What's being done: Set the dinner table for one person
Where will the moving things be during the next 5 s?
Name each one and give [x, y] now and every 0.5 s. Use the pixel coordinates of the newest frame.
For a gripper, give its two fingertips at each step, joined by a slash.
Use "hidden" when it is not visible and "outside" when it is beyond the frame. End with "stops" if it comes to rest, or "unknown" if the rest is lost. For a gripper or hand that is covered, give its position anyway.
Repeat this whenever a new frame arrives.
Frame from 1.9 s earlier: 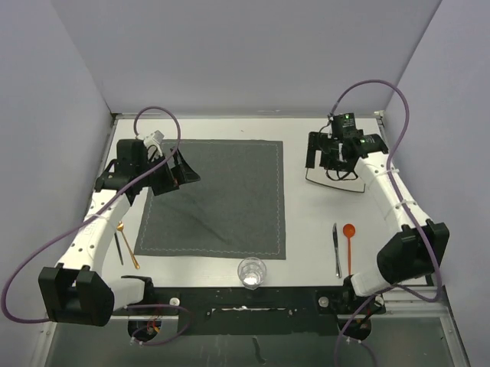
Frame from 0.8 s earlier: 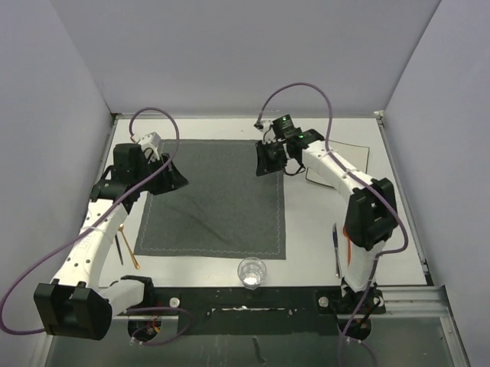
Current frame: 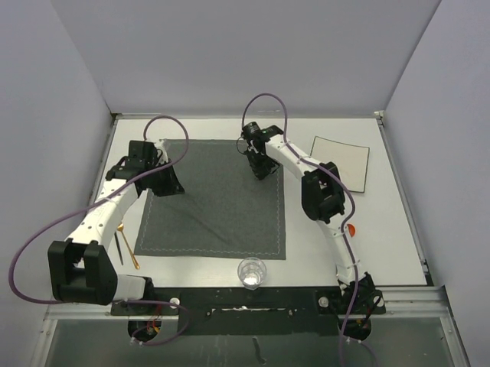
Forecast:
dark grey cloth placemat: [214, 200] [216, 199] [226, 194] [237, 189] stops
robot's left gripper: [183, 191]/[184, 191] [184, 191]/[185, 190] [184, 191]/[185, 191] [186, 193]/[187, 193] [178, 194]/[196, 188] [187, 191]/[188, 191] [189, 203]/[189, 203] [185, 224]/[186, 223] [186, 230]/[187, 230] [186, 230]/[187, 230] [203, 230]/[204, 230]
robot's right gripper: [261, 178]/[262, 178] [273, 174]/[274, 173] [282, 168]/[283, 167] [284, 164]/[296, 161] [264, 158]/[287, 150] [270, 154]/[291, 149] [277, 163]/[285, 161] [279, 159]/[282, 159] [285, 159]/[286, 159] [288, 166]/[289, 166] [284, 177]/[285, 176]

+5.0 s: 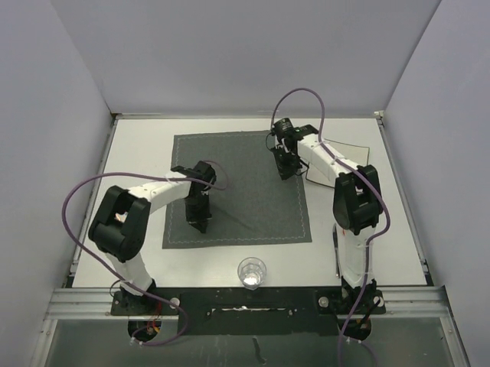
robot's left gripper: [204, 231]/[205, 231] [213, 238]/[214, 238] [208, 242]/[209, 242] [203, 244]/[204, 244] [202, 245]/[204, 245] [203, 245]/[204, 245] [203, 234]/[211, 234] [192, 205]/[216, 203] [198, 196]/[204, 195] [203, 194]/[212, 193] [200, 196]/[208, 194]
robot's right gripper: [283, 178]/[284, 178] [285, 196]/[286, 195] [289, 202]/[290, 201] [288, 209]/[289, 209] [287, 211]/[288, 211] [284, 213]/[285, 212] [266, 198]/[291, 190] [285, 167]/[297, 166] [322, 173]/[330, 176] [339, 178]/[349, 191] [350, 182]/[358, 197]

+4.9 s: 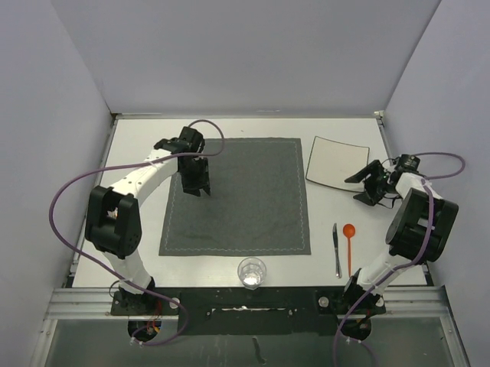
white square plate: [338, 164] [338, 164] [334, 161] [331, 157] [329, 156] [328, 157] [329, 158] [330, 159] [331, 161] [332, 163] [333, 165]
robot's left gripper: [201, 195]/[209, 193] [201, 196]/[209, 195] [200, 198]/[208, 196] [196, 196]/[204, 195] [196, 196]/[204, 195] [202, 187]/[209, 185] [227, 181]/[236, 179] [276, 165]/[288, 161] [292, 173]/[302, 168] [299, 172]/[307, 167] [305, 170]/[306, 169]
robot's right gripper: [347, 182]/[355, 196] [356, 186]/[365, 202] [357, 181]/[363, 197] [352, 170]/[355, 182] [349, 177]/[349, 179] [349, 177]/[349, 179] [351, 175]/[351, 177] [352, 176]/[352, 178] [352, 175]/[352, 177] [351, 180]/[351, 182] [348, 189]/[348, 191]

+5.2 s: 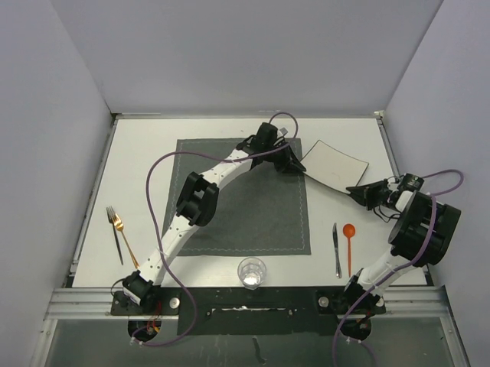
white square plate: [334, 167] [334, 168] [335, 170] [333, 168] [332, 165] [331, 163] [330, 162] [330, 161] [330, 159] [327, 151] [314, 147]
robot's left gripper: [304, 171]/[306, 170] [305, 172]/[306, 171] [305, 175]/[306, 174] [307, 175]/[308, 174] [307, 175]/[307, 174] [303, 174]/[304, 173] [303, 179]/[306, 176] [303, 190]/[306, 186] [280, 165]/[282, 164] [257, 165]/[258, 164] [244, 159]/[246, 158]
robot's right gripper: [347, 189]/[347, 192] [343, 188]/[343, 198] [338, 184]/[338, 197] [338, 186]/[338, 192] [339, 183]/[339, 186] [337, 179]/[337, 181] [338, 176]/[338, 179] [340, 173]/[339, 175] [340, 172]/[340, 174] [337, 164]/[337, 166] [330, 157]/[330, 160]

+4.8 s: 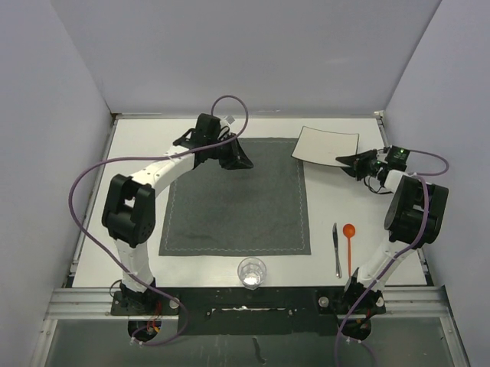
white square plate: [326, 147] [297, 146] [267, 151] [245, 173] [237, 178] [234, 180] [233, 180] [233, 181] [236, 183] stops
robot's left gripper: [251, 165]/[253, 165] [235, 160]/[236, 159] [221, 166]/[223, 165] [209, 166]/[211, 165] [204, 171]/[205, 170] [201, 174]/[202, 173] stops
robot's right gripper: [336, 159]/[336, 162] [312, 158]/[312, 160] [282, 160]/[283, 163] [259, 183]/[260, 185] [251, 187]/[252, 189] [248, 189]/[249, 192] [247, 192]/[248, 194] [246, 193]/[247, 195] [245, 185]/[252, 199] [243, 179]/[258, 195] [247, 192]/[268, 205]

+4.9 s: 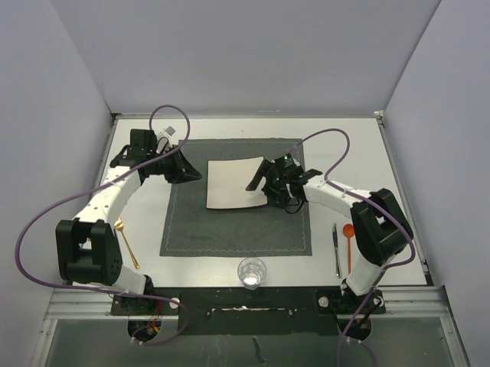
robot's left gripper: [200, 176]/[201, 175] [200, 176]/[201, 175] [199, 176]/[201, 175] [210, 195]/[216, 193] [206, 211]/[212, 210] [210, 216]/[217, 215] [211, 218]/[218, 217] stops
robot's right gripper: [247, 189]/[267, 202] [247, 194]/[269, 207] [256, 170]/[281, 179] [266, 182]/[293, 186] [271, 214]/[298, 211] [270, 244]/[297, 233] [265, 257]/[290, 241] [264, 261]/[288, 245] [256, 266]/[281, 249] [251, 269]/[276, 253] [250, 272]/[273, 256]

